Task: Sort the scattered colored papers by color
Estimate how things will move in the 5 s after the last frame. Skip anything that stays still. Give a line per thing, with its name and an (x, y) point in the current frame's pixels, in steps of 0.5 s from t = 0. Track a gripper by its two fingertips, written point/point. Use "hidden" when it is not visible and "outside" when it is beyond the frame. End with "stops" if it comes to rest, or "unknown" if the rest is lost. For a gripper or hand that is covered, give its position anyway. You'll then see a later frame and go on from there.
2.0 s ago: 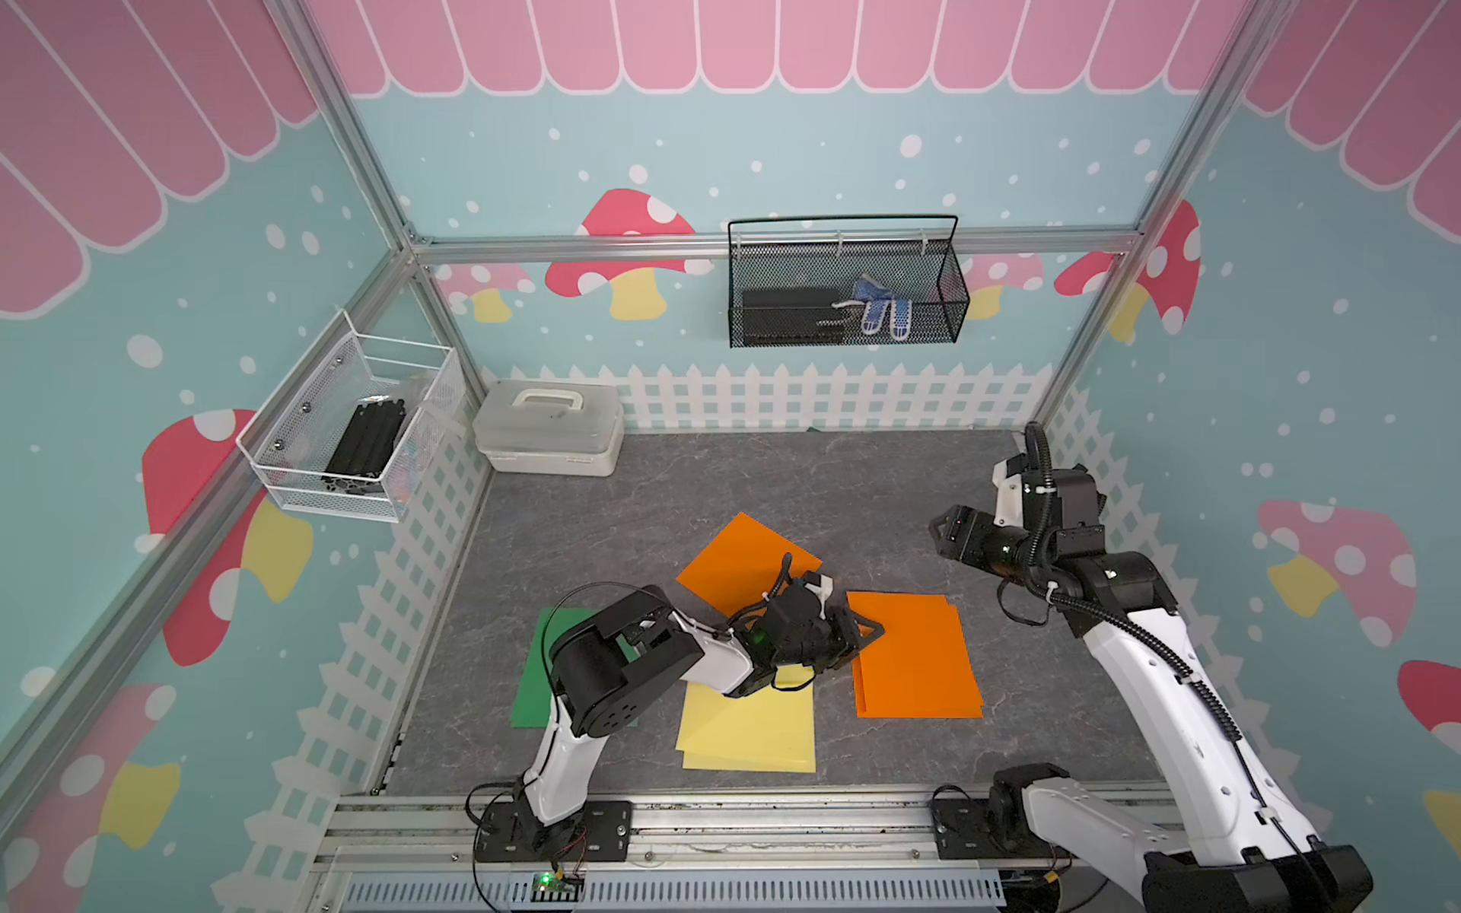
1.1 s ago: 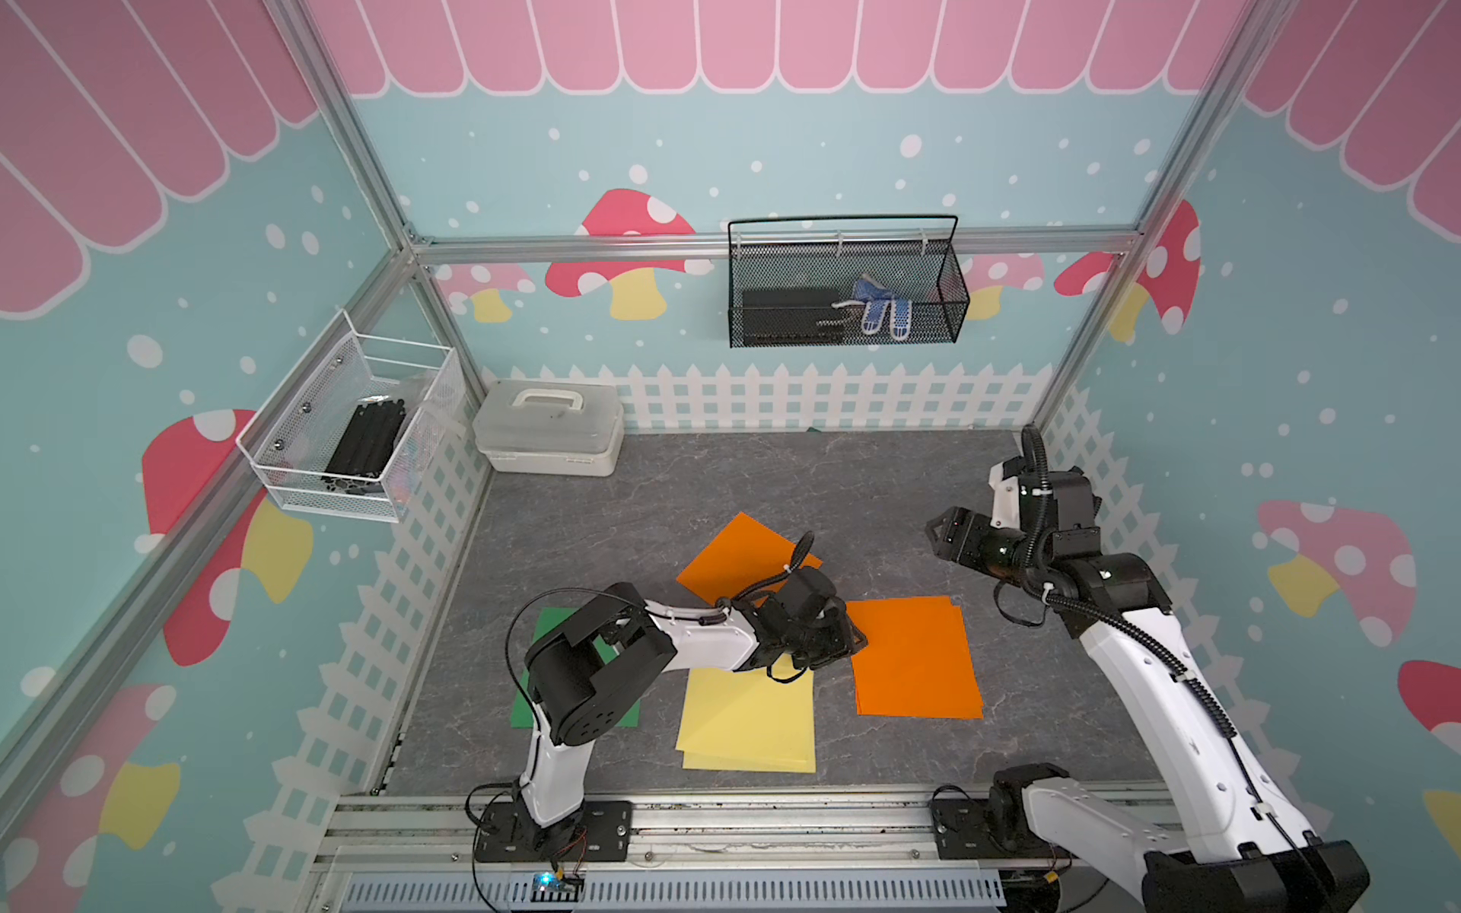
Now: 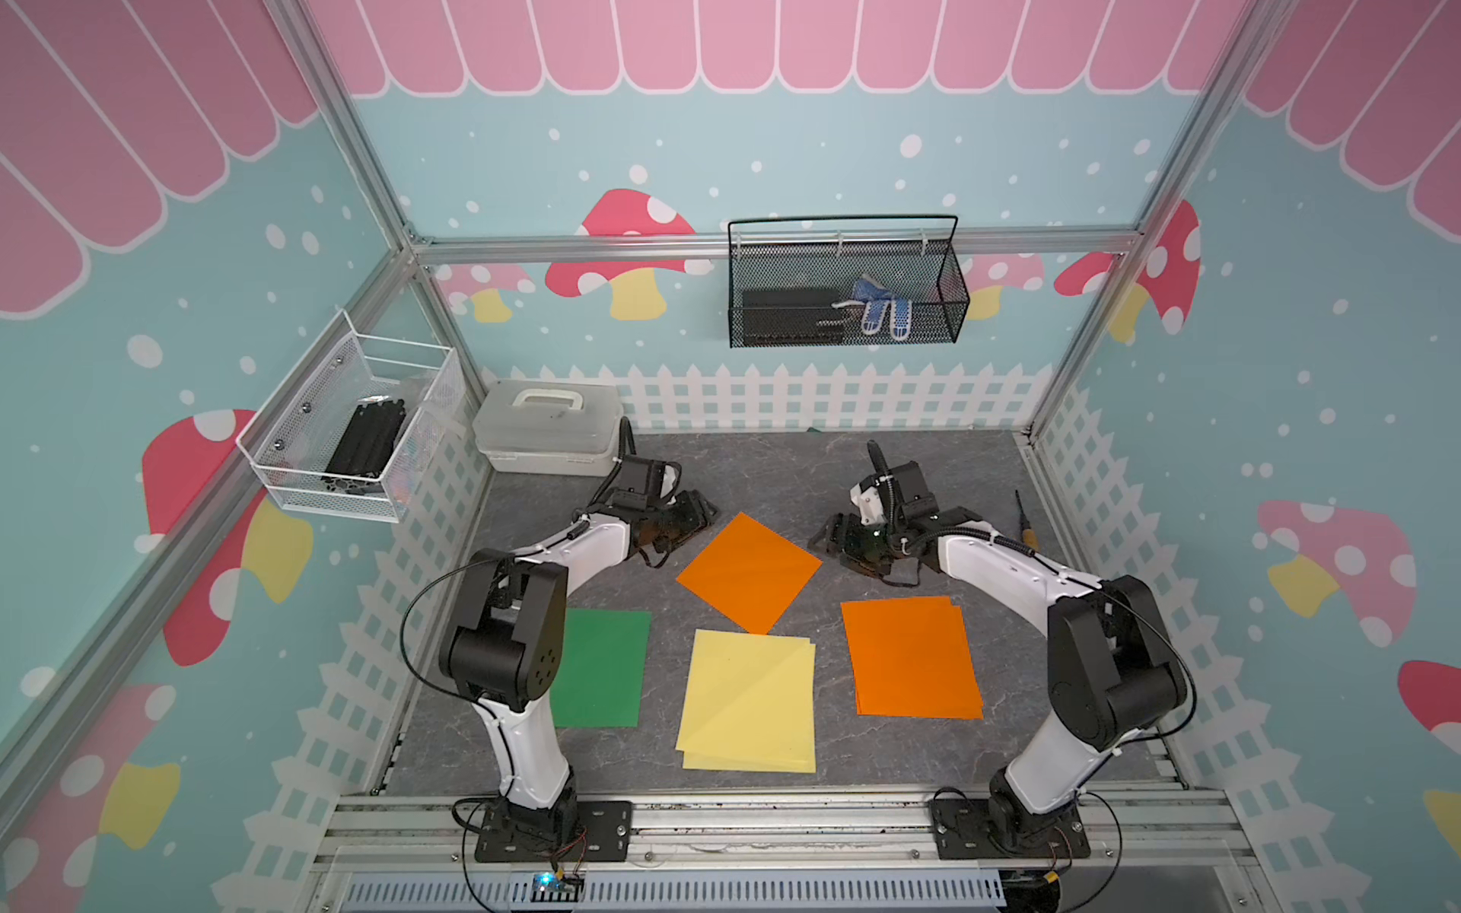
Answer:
orange paper sheet: (749, 573) (749, 573) (749, 573) (751, 573) (751, 556) (748, 552) (746, 557) (749, 550) (788, 550) (844, 590) (881, 641)
robot's left gripper: (695, 528)/(719, 512) (712, 537)/(729, 521) (715, 553)/(733, 537) (715, 559)/(733, 543) (718, 556)/(734, 540) (718, 556)/(733, 541) (717, 555)/(732, 539) (712, 537)/(728, 521) (698, 522)/(714, 507) stops
robot's right gripper: (810, 544)/(839, 559) (800, 553)/(825, 571) (793, 559)/(817, 579) (786, 553)/(808, 575) (773, 538)/(793, 559) (772, 547)/(785, 561) (776, 555)/(779, 557) (779, 542)/(779, 542) (802, 539)/(803, 539) (862, 584)/(862, 584) (904, 635)/(905, 636)

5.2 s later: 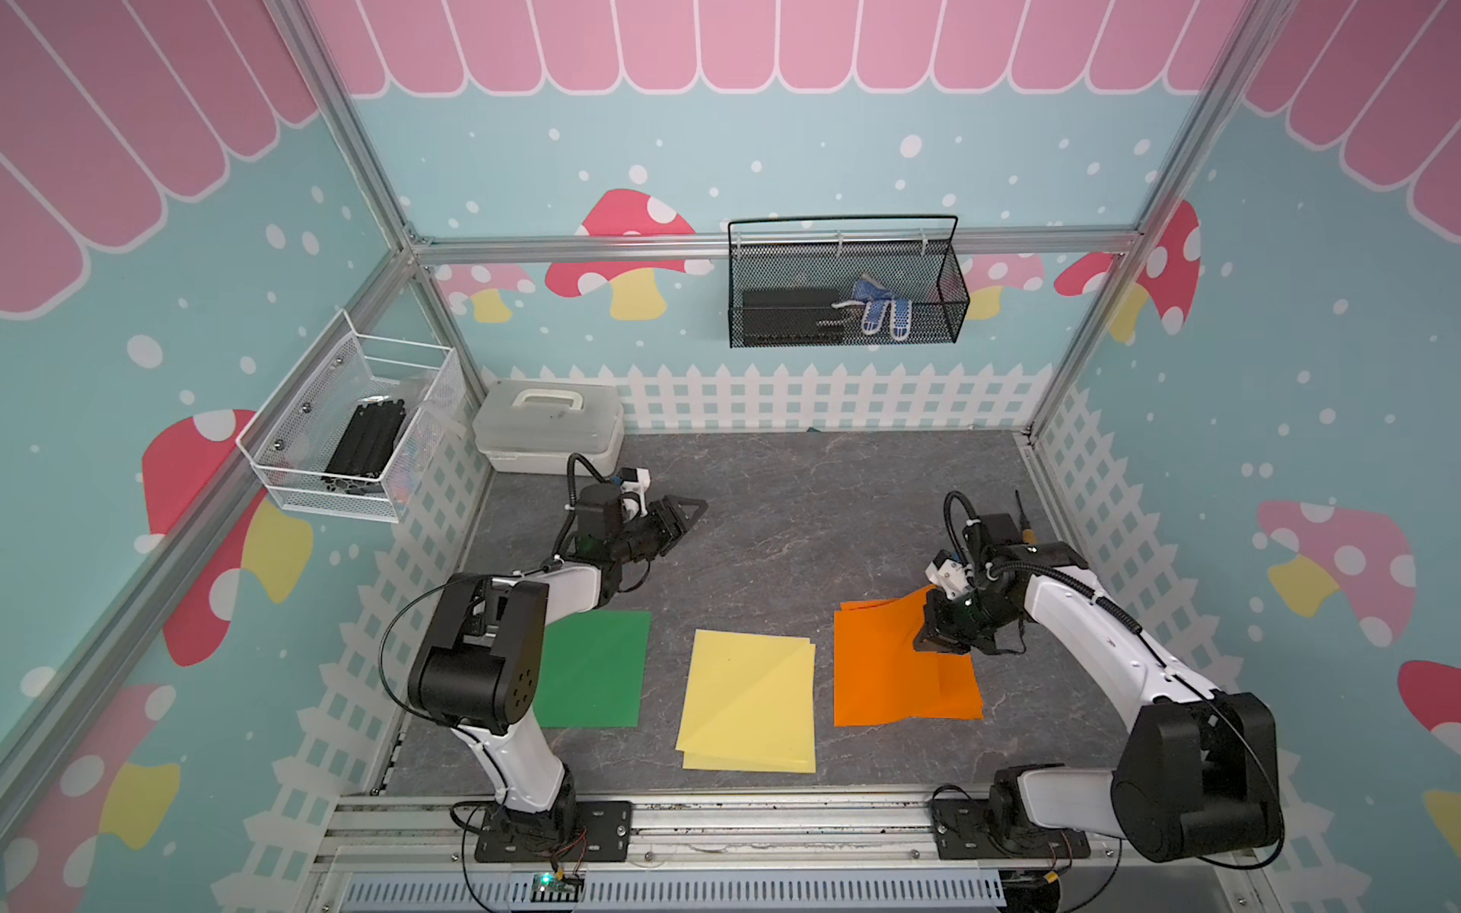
robot's left gripper: (691, 521)/(706, 505) (693, 526)/(706, 509) (694, 525)/(706, 509) (694, 526)/(706, 510) (692, 524)/(703, 508) (693, 525)/(703, 509) (782, 531)/(803, 522) (829, 624)/(855, 618) (839, 648)/(866, 642) stops
robot's right gripper: (916, 645)/(916, 645) (929, 648)/(930, 649) (929, 638)/(930, 638) (936, 635)/(936, 635) (951, 638)/(976, 647) (919, 604)/(938, 610) (899, 589)/(917, 595) (958, 624)/(977, 636) (970, 634)/(989, 649) (971, 650)/(987, 663) (970, 648)/(986, 660)

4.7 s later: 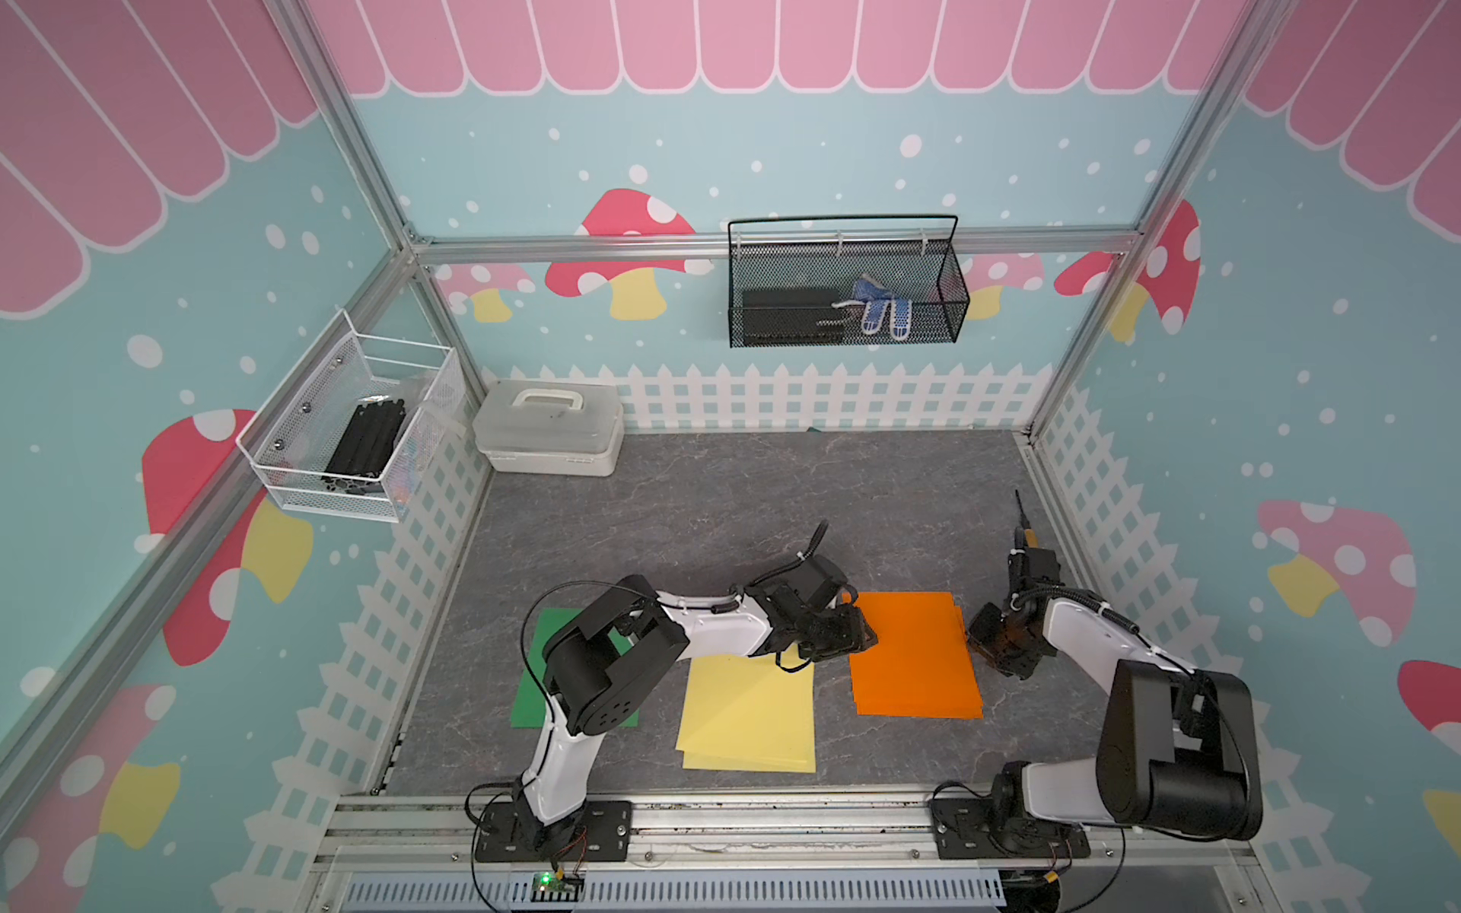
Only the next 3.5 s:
robot's left gripper: (850, 648)/(876, 641) (845, 643)/(873, 638) (749, 514)/(792, 506) (537, 554)/(589, 536) (531, 565)/(578, 547) (554, 558)/(609, 547) stops
robot's right gripper: (971, 648)/(986, 661) (972, 647)/(989, 661) (988, 576)/(1021, 599) (955, 569)/(994, 585) (959, 557)/(1007, 564) (943, 555)/(998, 554) stops

